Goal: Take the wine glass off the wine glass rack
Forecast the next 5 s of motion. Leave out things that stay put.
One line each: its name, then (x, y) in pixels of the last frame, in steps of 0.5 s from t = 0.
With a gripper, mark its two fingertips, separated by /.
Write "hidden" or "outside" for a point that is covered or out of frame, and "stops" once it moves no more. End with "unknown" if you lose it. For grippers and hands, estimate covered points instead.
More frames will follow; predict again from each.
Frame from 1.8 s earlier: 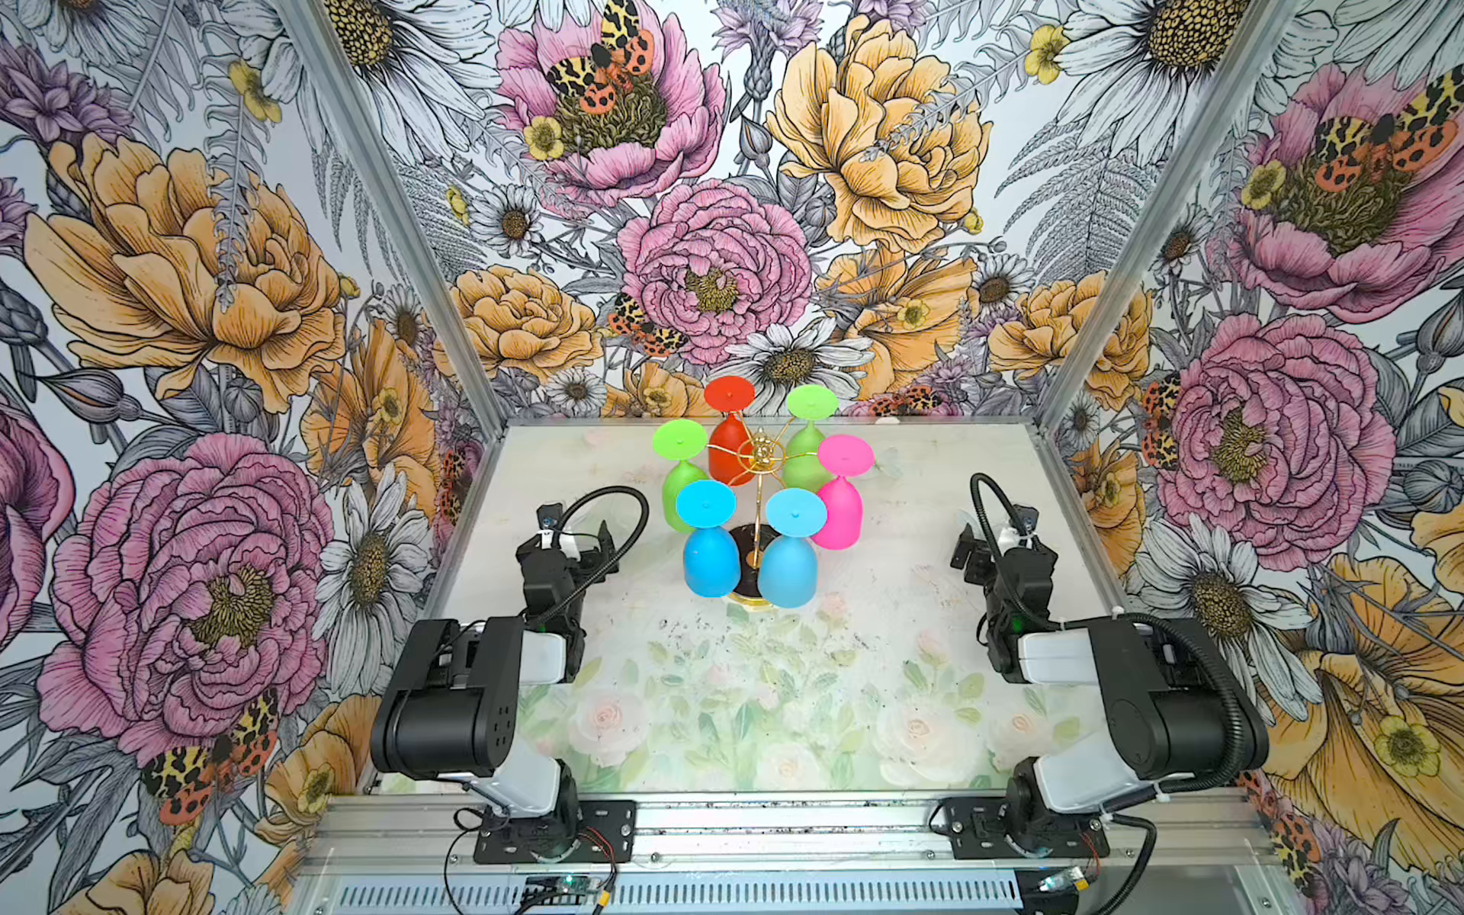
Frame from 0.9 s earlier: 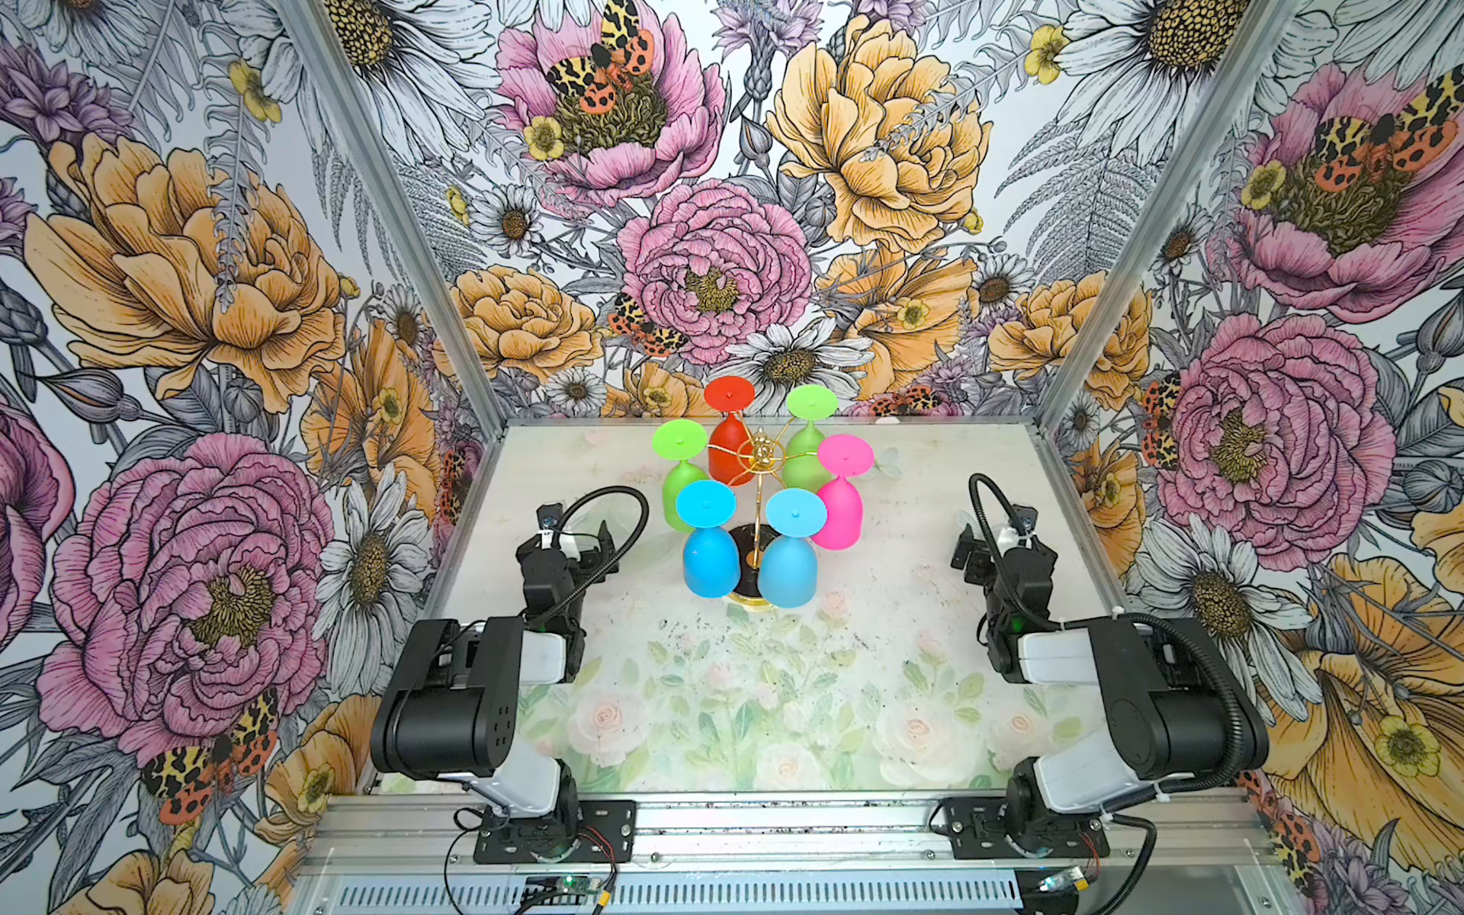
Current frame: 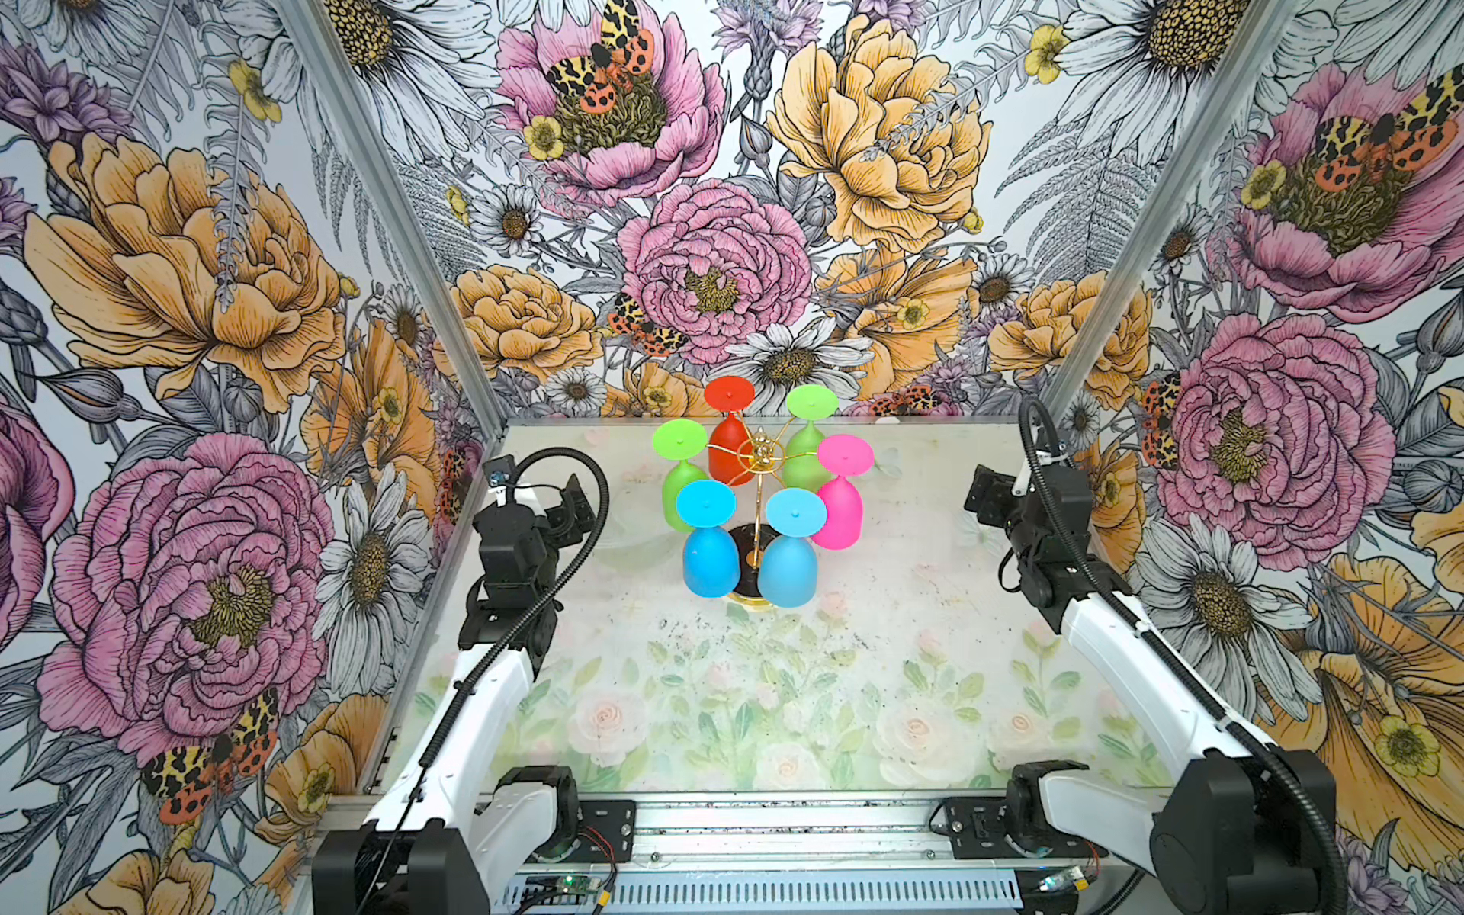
light blue wine glass: (789, 556) (789, 556) (789, 556) (789, 556) (789, 553) (793, 537) (793, 529) (789, 522) (789, 515) stops
robot's left gripper: (510, 496)/(574, 479) (545, 505)/(610, 499) (579, 516)/(636, 522) (581, 517)/(639, 525) (584, 523)/(641, 532) (585, 524)/(642, 533) (585, 524)/(642, 534) (584, 524)/(641, 534) (584, 524)/(641, 534) (584, 525)/(641, 536) (598, 517)/(651, 531)
robot's right gripper: (979, 469)/(1036, 481) (911, 457)/(944, 468) (830, 500)/(846, 507) (811, 514)/(822, 520) (814, 512)/(818, 514) (813, 507)/(814, 507) (807, 499)/(807, 500) (805, 493)/(805, 493) (807, 480)/(808, 480) (797, 476)/(798, 476) (792, 484)/(793, 484)

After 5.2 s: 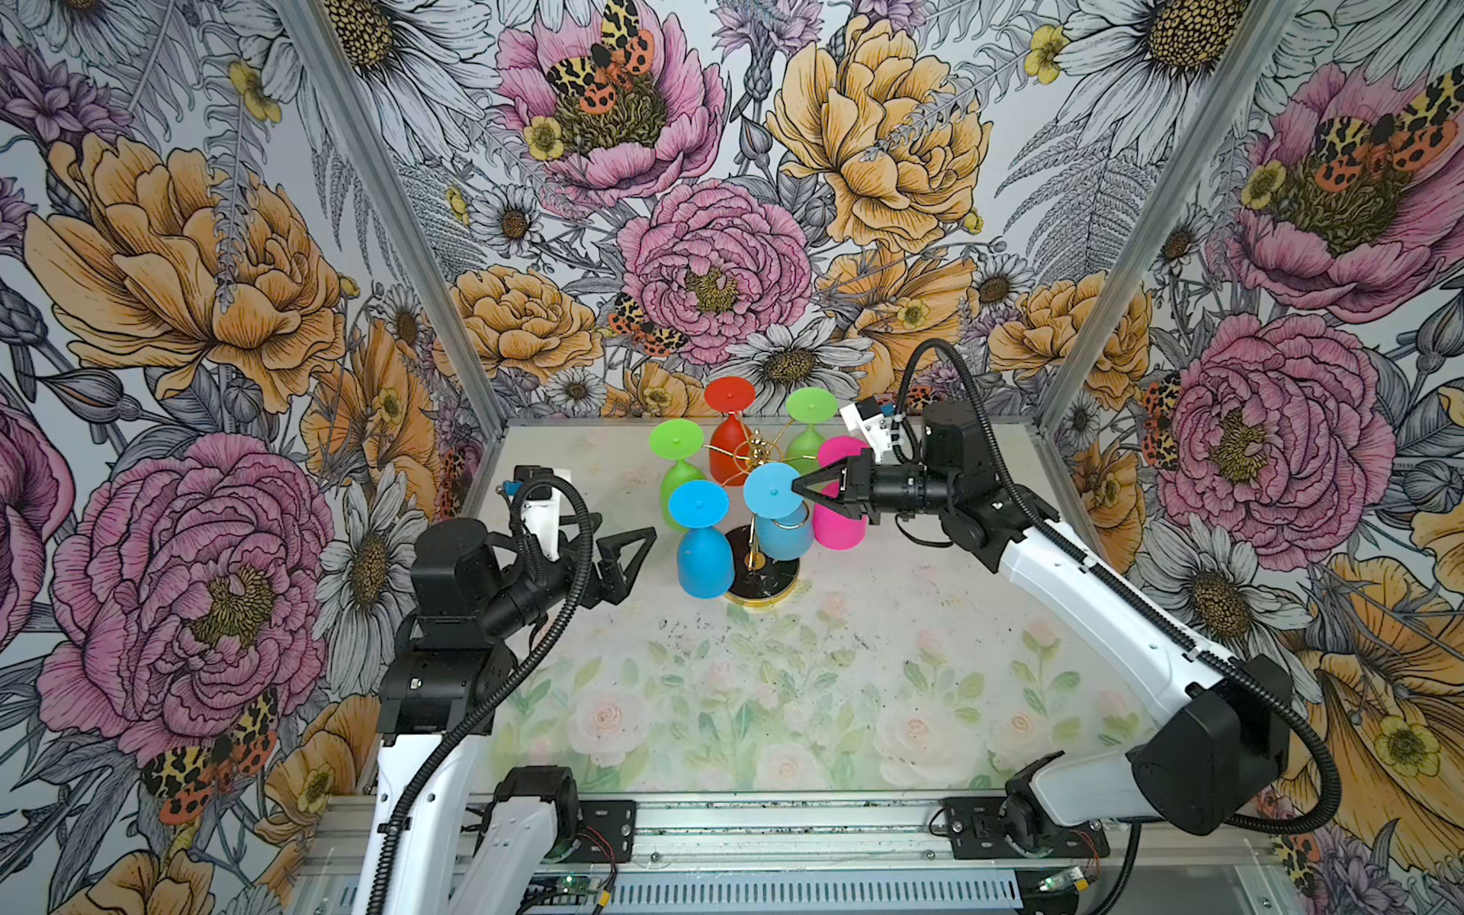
light blue wine glass: (780, 517) (780, 519) (782, 517) (779, 527) (775, 537) (773, 549) (782, 570) (782, 574) (786, 574) (792, 583) (798, 594)
robot's left gripper: (602, 518)/(653, 533) (602, 522)/(654, 536) (603, 520)/(654, 533) (602, 520)/(654, 533) (602, 520)/(654, 533) (625, 529)/(666, 540) (690, 564)/(715, 576) (743, 579)/(761, 587) (764, 573)/(776, 578) (778, 584)/(782, 586) (788, 593)/(789, 594)
robot's right gripper: (793, 486)/(793, 487) (792, 489)/(793, 489) (799, 483)/(800, 484) (784, 494)/(785, 495) (778, 507)/(779, 508) (785, 524)/(786, 524) (798, 554)/(798, 554) (803, 560)/(803, 560) (806, 564)/(807, 564) (810, 572)/(811, 572) (824, 574)/(827, 574)

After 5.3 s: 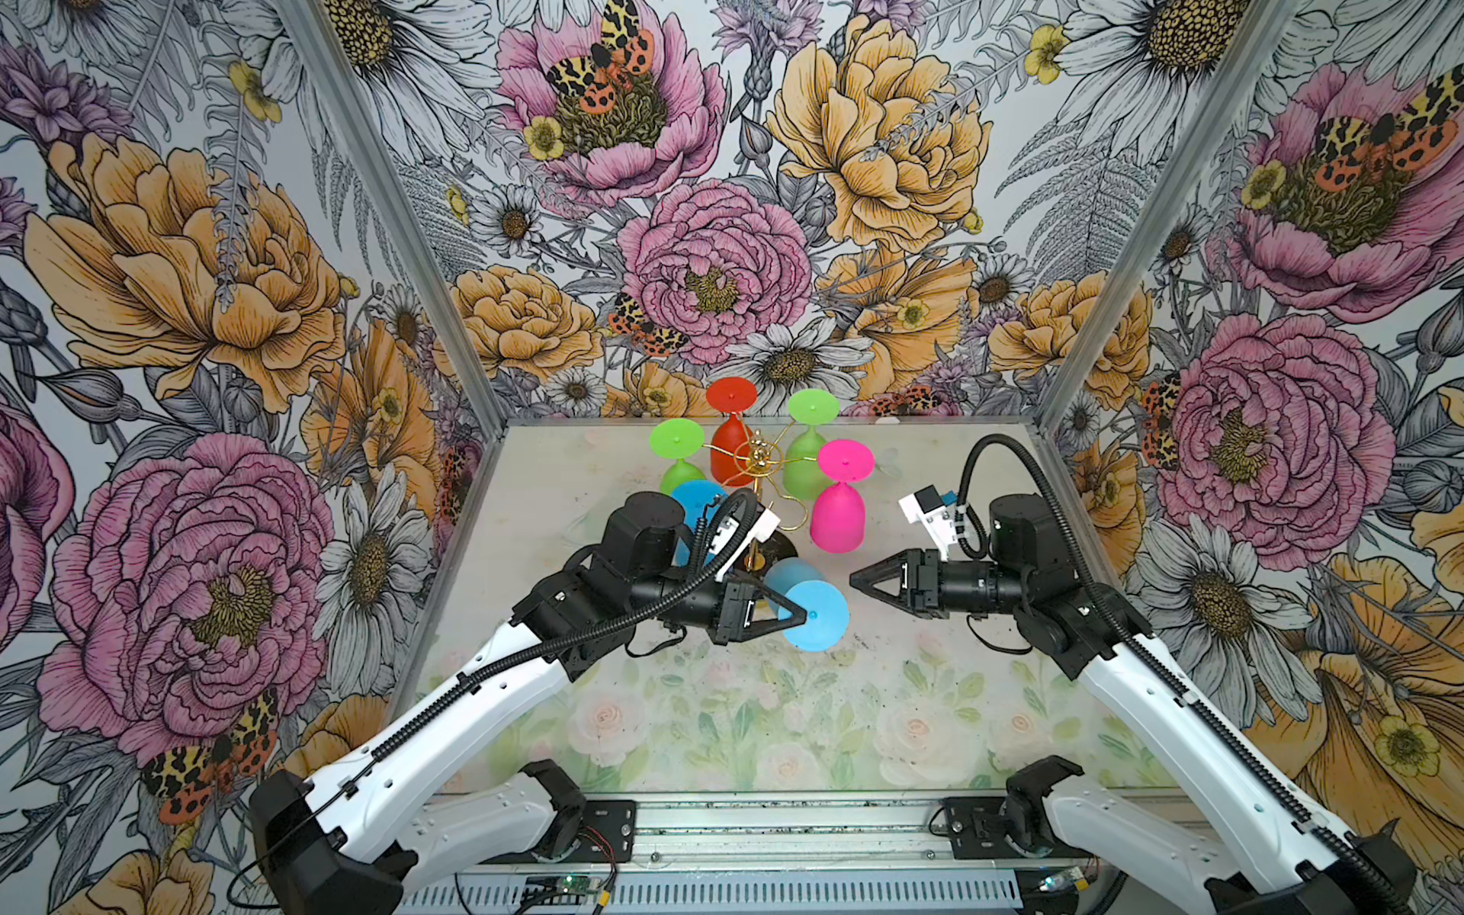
light blue wine glass: (803, 602) (814, 622) (823, 615) (821, 609) (818, 602) (821, 599) (826, 598) (840, 588) (865, 574) (910, 554) (908, 484)
robot's left gripper: (803, 618)/(804, 618) (813, 669)/(814, 671) (823, 697)/(823, 700) (806, 681)/(806, 683) (787, 671)/(787, 673) (785, 658)/(785, 660) (784, 654)/(781, 660) (791, 654)/(785, 690) (776, 637)/(801, 692) (692, 588)/(743, 629) (654, 582)/(709, 607)
robot's right gripper: (851, 580)/(860, 586) (870, 571)/(897, 581) (855, 552)/(885, 564) (848, 545)/(872, 558) (844, 548)/(861, 559) (845, 557)/(854, 563) (853, 566)/(855, 567) (871, 562)/(872, 562) (898, 553)/(899, 553) (948, 534)/(949, 534) (945, 463)/(947, 464)

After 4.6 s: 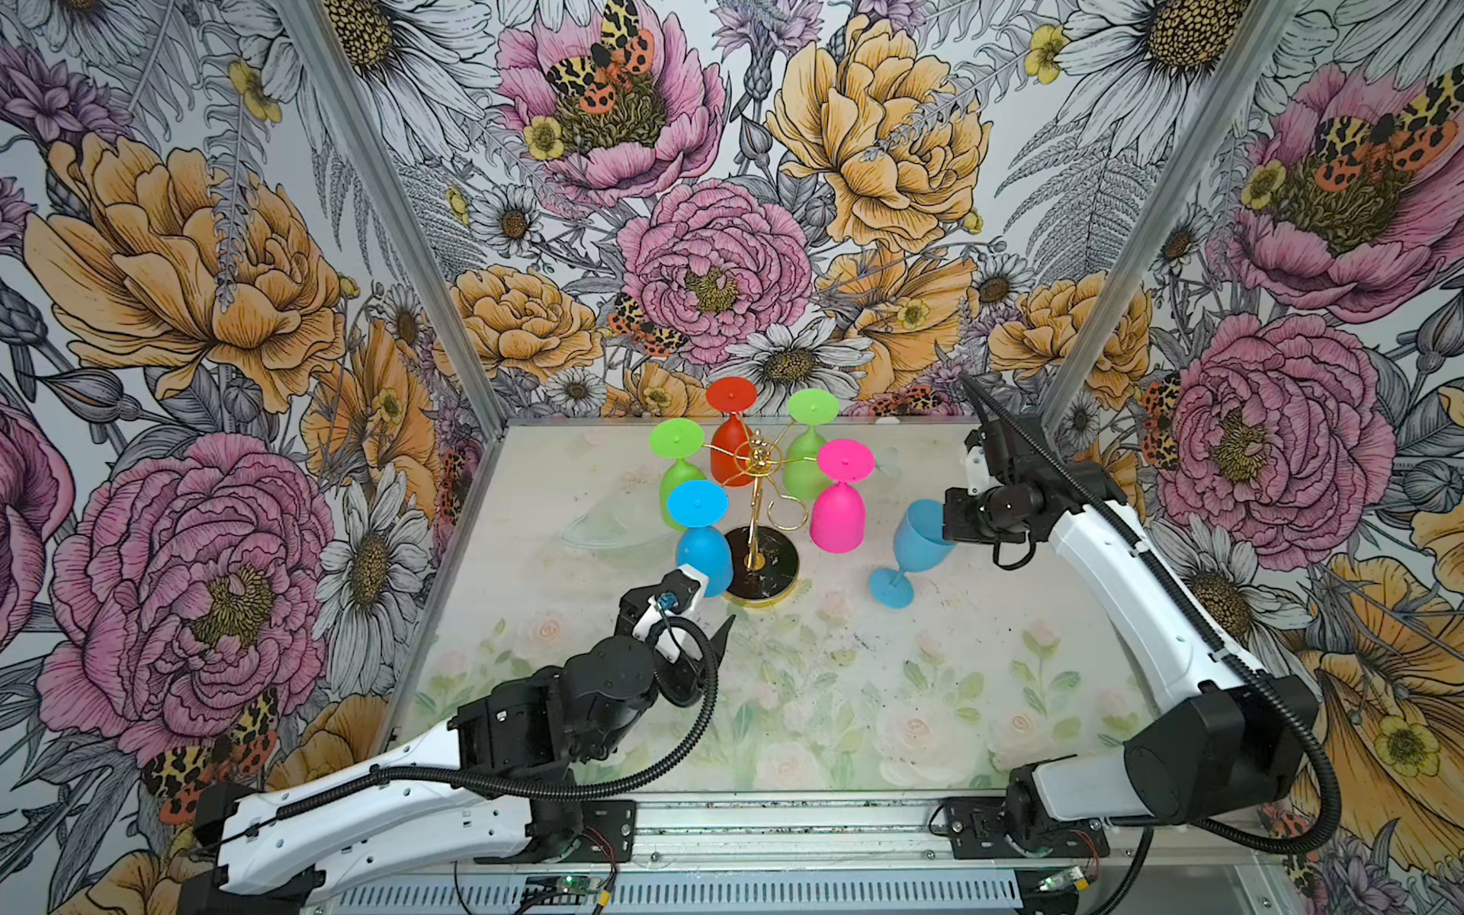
light blue wine glass: (917, 544) (906, 469) (867, 437) (847, 443) stops
robot's left gripper: (679, 584)/(732, 619) (644, 579)/(699, 601) (592, 568)/(649, 573) (563, 558)/(623, 557) (565, 558)/(625, 559) (568, 558)/(627, 560) (573, 559)/(631, 562) (571, 558)/(630, 562) (572, 547)/(630, 551) stops
robot's right gripper: (953, 525)/(954, 525) (939, 452)/(940, 452) (896, 419)/(898, 419) (869, 426)/(870, 426) (868, 432)/(869, 432) (862, 431)/(874, 431) (860, 405)/(887, 406) (908, 387)/(943, 393) (883, 429)/(907, 440) (870, 451)/(884, 463) (861, 459)/(867, 466)

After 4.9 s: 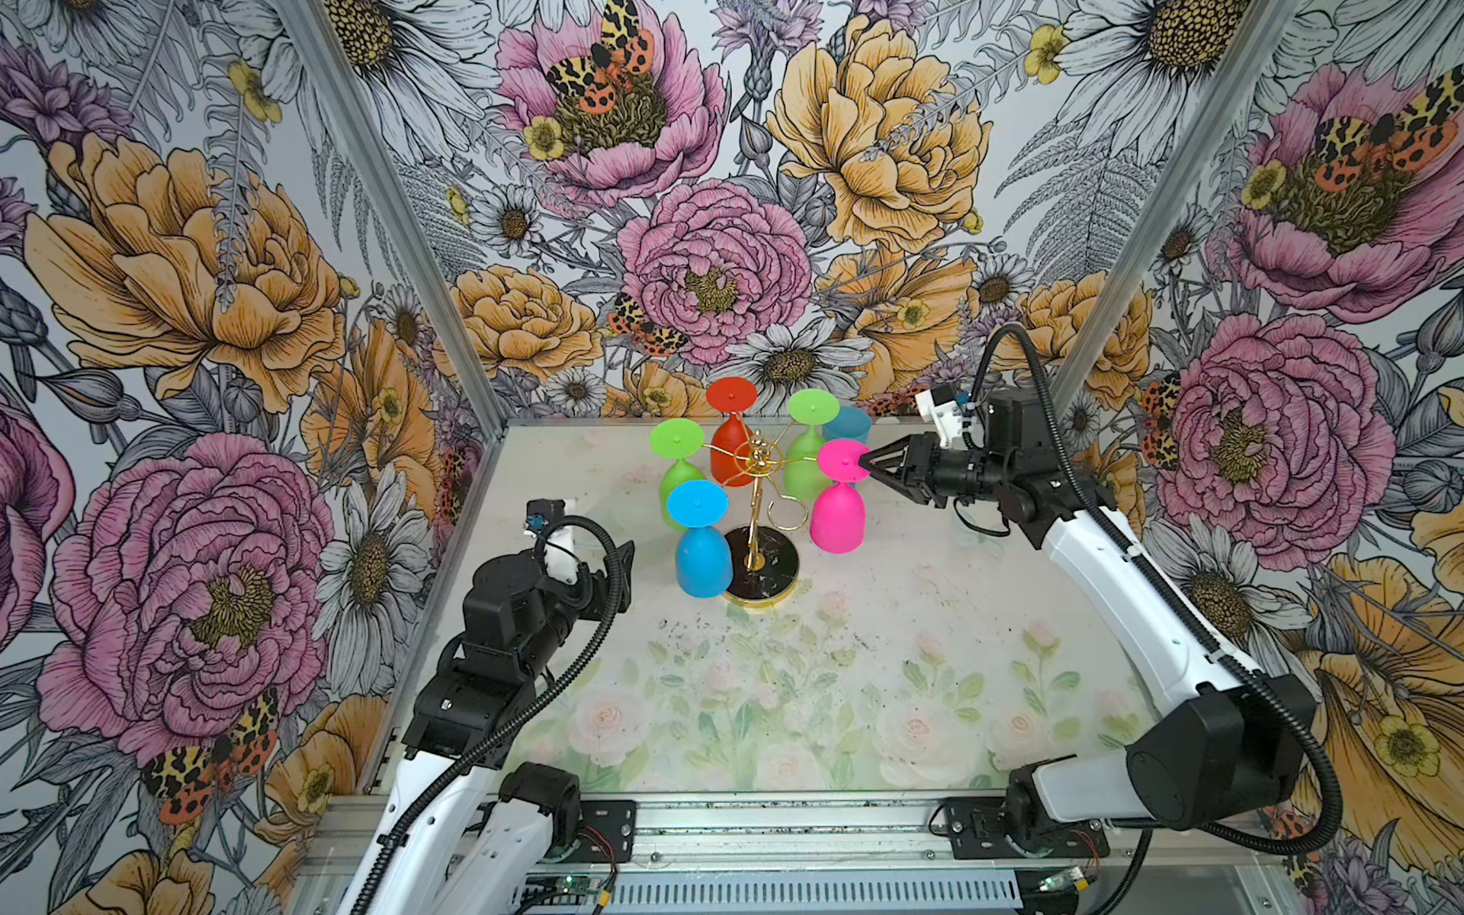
pink wine glass: (839, 503) (839, 495) (835, 490) (828, 487) (824, 487) (816, 491) (822, 507) (834, 534) (849, 572) (837, 581) (831, 581)
robot's left gripper: (573, 541)/(631, 546) (573, 543)/(631, 547) (574, 542)/(632, 547) (574, 542)/(631, 547) (572, 542)/(630, 548) (575, 543)/(632, 549) (621, 532)/(670, 543) (661, 536)/(701, 554) (729, 549)/(763, 570) (770, 568)/(791, 583) (789, 574)/(804, 585)
robot's right gripper: (861, 460)/(869, 469) (861, 458)/(863, 461) (859, 455)/(860, 456) (847, 453)/(847, 454) (840, 453)/(841, 454) (834, 457)/(835, 457) (838, 472)/(838, 473) (861, 500)/(861, 500) (854, 556)/(855, 556) (847, 571)/(848, 570) (846, 572)/(847, 572)

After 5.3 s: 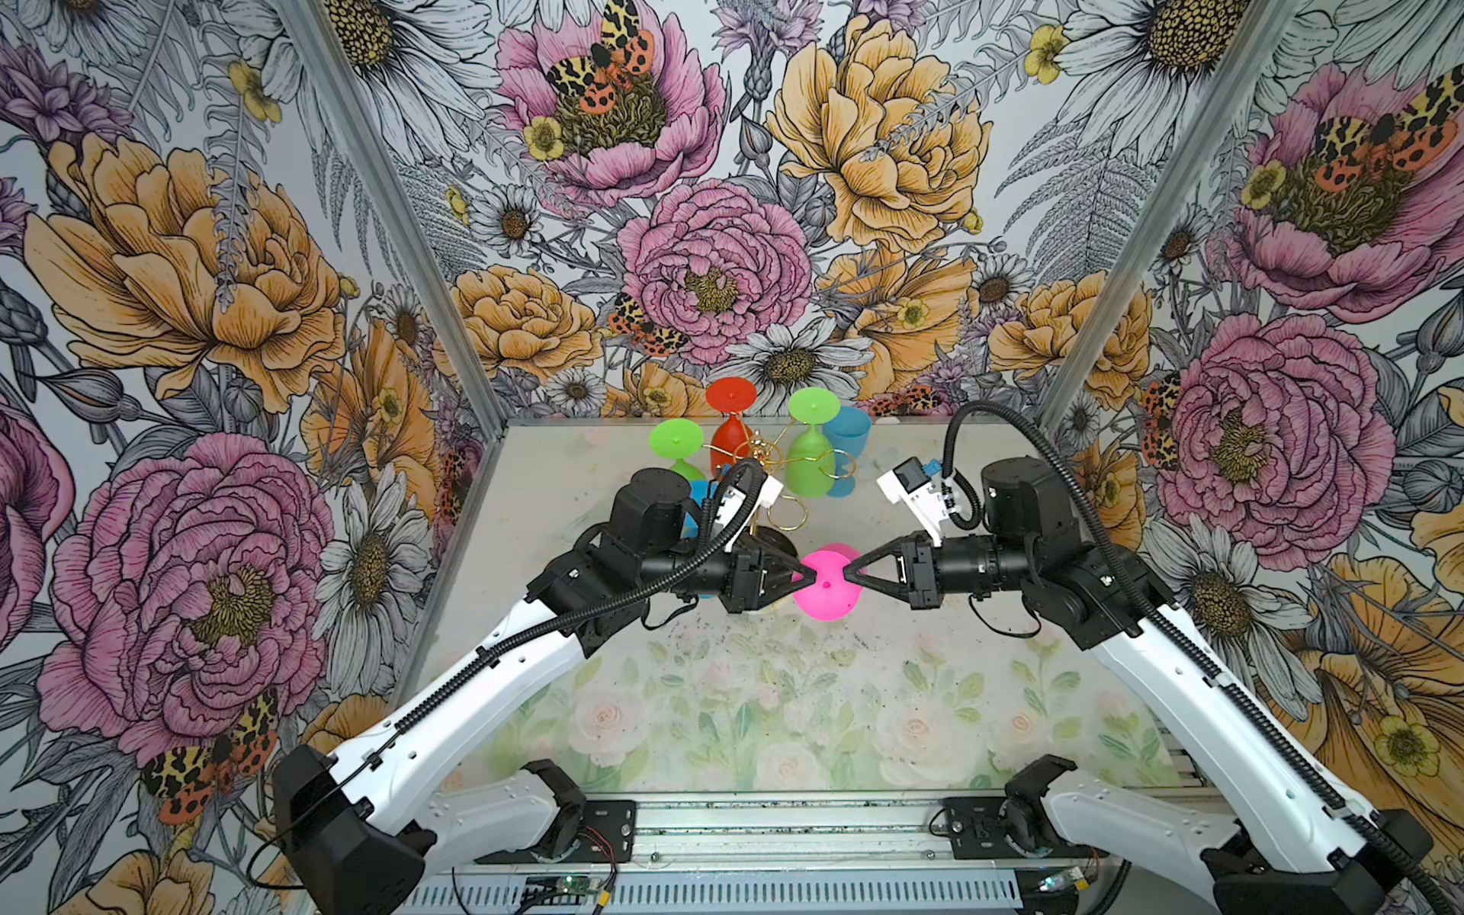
pink wine glass: (828, 581) (829, 579) (835, 582) (846, 594) (842, 593) (838, 591) (842, 584) (842, 573) (842, 569) (854, 556) (886, 535)
robot's left gripper: (805, 570)/(815, 578) (813, 573)/(816, 576) (823, 578)/(824, 579) (845, 617)/(846, 618) (859, 644)/(860, 646) (843, 667)/(843, 669) (830, 652)/(829, 654) (821, 644)/(820, 646) (819, 639)/(817, 647) (811, 617)/(814, 665) (771, 592)/(806, 653)
robot's right gripper: (846, 572)/(846, 571) (848, 572)/(848, 571) (857, 573)/(858, 572) (892, 540)/(911, 543) (925, 538)/(961, 547) (900, 527)/(933, 537) (863, 521)/(888, 529) (860, 526)/(870, 530) (866, 528)/(867, 528) (882, 525)/(883, 525) (922, 504)/(924, 504)

